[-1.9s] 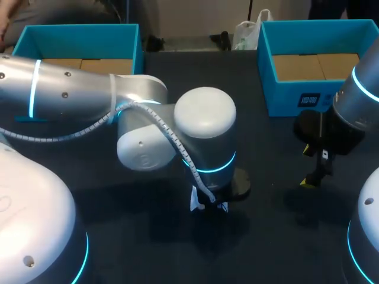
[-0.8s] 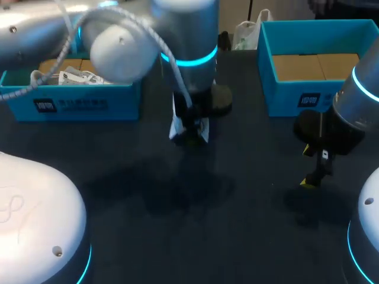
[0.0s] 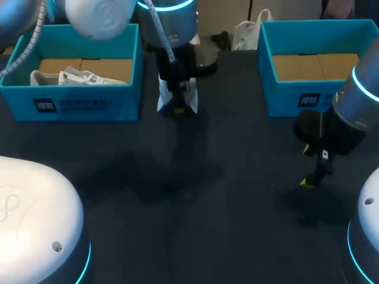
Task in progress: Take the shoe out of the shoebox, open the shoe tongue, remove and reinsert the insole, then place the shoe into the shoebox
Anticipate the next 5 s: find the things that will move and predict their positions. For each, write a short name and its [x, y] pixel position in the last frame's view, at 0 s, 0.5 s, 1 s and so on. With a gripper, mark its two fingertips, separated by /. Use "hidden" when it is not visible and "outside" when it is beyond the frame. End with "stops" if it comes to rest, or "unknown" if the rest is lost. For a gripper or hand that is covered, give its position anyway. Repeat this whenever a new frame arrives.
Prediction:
white and beige sneaker: [179, 77] [134, 26] [124, 13] [100, 9] [75, 6] [50, 2] [59, 2] [61, 3] [65, 8] [69, 16] [72, 26]
robot's left gripper: [179, 106]/[180, 111] [129, 50]/[128, 54] [117, 36]/[116, 40] [63, 9]/[62, 12] [38, 3]/[36, 5] [27, 5]/[23, 7] [23, 5]/[18, 6] [16, 5]/[10, 6] [19, 11]/[13, 11] [25, 20]/[20, 19] [32, 32]/[26, 32]

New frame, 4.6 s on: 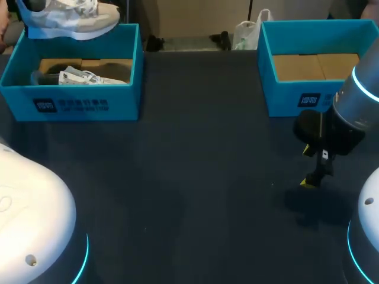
white and beige sneaker: [70, 17] [73, 28] [76, 39] [80, 46] [85, 47] [87, 52] [88, 57] stops
robot's left gripper: [25, 19]/[20, 19] [33, 35]/[28, 34] [34, 42]/[28, 42] [39, 49]/[33, 48] [45, 48]/[40, 47] [49, 53]/[44, 52] [49, 59]/[44, 58] [53, 60]/[44, 59] [60, 53]/[35, 53] [54, 42]/[27, 41] [48, 44]/[20, 43]

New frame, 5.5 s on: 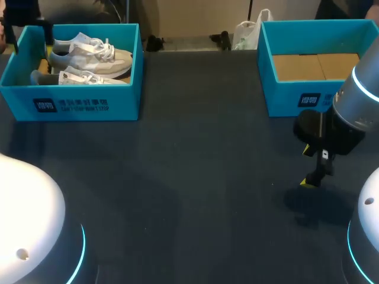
white sneaker with black logo: [79, 88] [79, 88] [79, 88] [79, 88] [79, 88] [79, 88] [81, 84] [76, 74] [69, 62] [65, 49] [69, 36]
robot's left gripper: [47, 55]/[18, 54] [47, 70]/[17, 68] [47, 78]/[18, 77] [49, 85]/[23, 84] [46, 88]/[26, 88] [44, 90]/[31, 90] [38, 91]/[33, 91] [34, 81]/[29, 81] [24, 67]/[20, 66] [18, 48]/[13, 48] [17, 34]/[12, 33]

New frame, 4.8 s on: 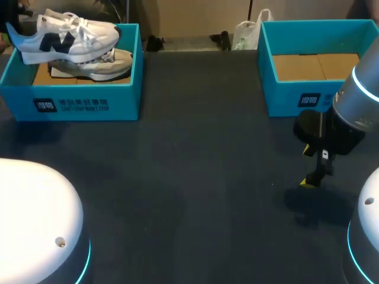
white sneaker with black logo: [64, 40] [79, 37] [106, 63] [135, 96] [165, 134] [182, 159] [190, 174] [198, 189] [203, 198] stops
robot's left gripper: [16, 40]/[11, 39] [25, 34]/[20, 34] [50, 63]/[44, 63] [77, 98]/[71, 97] [105, 134]/[99, 133] [123, 159]/[118, 159] [134, 178]/[129, 177] [144, 187]/[139, 186] [148, 188]/[143, 187] [158, 187]/[141, 183] [153, 162]/[117, 165]

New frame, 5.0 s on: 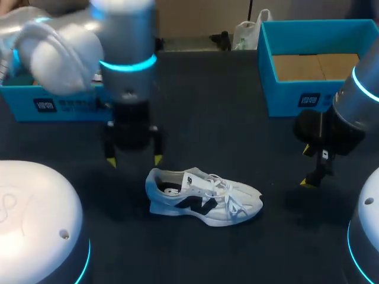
robot's left gripper: [153, 162]/[117, 165] [134, 151]/[100, 165] [122, 150]/[94, 170] [112, 152]/[92, 176] [110, 165]/[95, 191] [106, 170]/[96, 196] [103, 171]/[95, 198] [109, 175]/[103, 202] [121, 175]/[117, 202] [135, 176]/[132, 203] [145, 175]/[139, 201]

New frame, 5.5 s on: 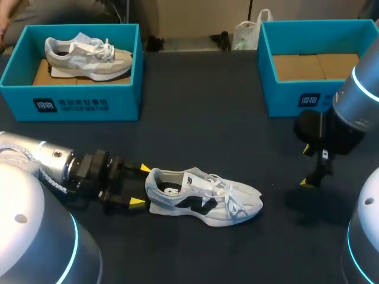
white sneaker with black logo: [203, 198] [203, 198] [203, 198] [203, 198] [203, 198] [203, 196] [202, 193] [202, 189] stops
robot's left gripper: [152, 176]/[145, 202] [159, 178]/[152, 204] [165, 179]/[158, 205] [170, 181]/[164, 207] [174, 183]/[168, 208] [173, 182]/[169, 205] [168, 182]/[167, 206] [171, 180]/[171, 204] stops
robot's right gripper: [305, 185]/[307, 158] [305, 185]/[307, 158] [305, 185]/[307, 158] [305, 185]/[307, 158] [305, 185]/[307, 158] [305, 185]/[307, 158] [305, 185]/[307, 158] [305, 185]/[307, 158] [305, 185]/[307, 158] [301, 183]/[306, 157] [267, 176]/[289, 156]

